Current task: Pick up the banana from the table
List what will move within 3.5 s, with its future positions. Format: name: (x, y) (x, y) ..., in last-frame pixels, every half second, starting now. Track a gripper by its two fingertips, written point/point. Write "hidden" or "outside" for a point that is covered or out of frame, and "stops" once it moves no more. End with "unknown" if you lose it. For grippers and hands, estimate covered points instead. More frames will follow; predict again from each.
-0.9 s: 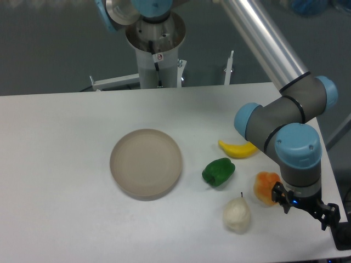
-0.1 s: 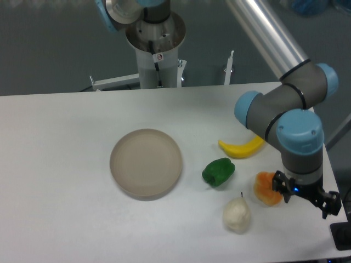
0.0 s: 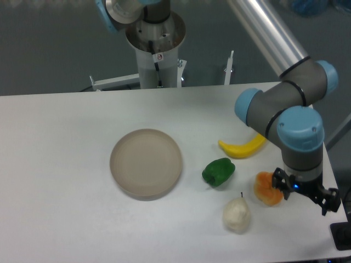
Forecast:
yellow banana: (247, 146) (247, 146) (247, 146) (247, 146) (247, 146) (250, 148) (254, 151) (257, 154)
gripper: (325, 212)/(290, 197) (312, 177)/(281, 163) (299, 150)/(274, 133) (278, 147)/(255, 130) (268, 148)/(246, 133) (262, 146)/(251, 139) (262, 145)/(253, 139) (274, 150)/(265, 144)

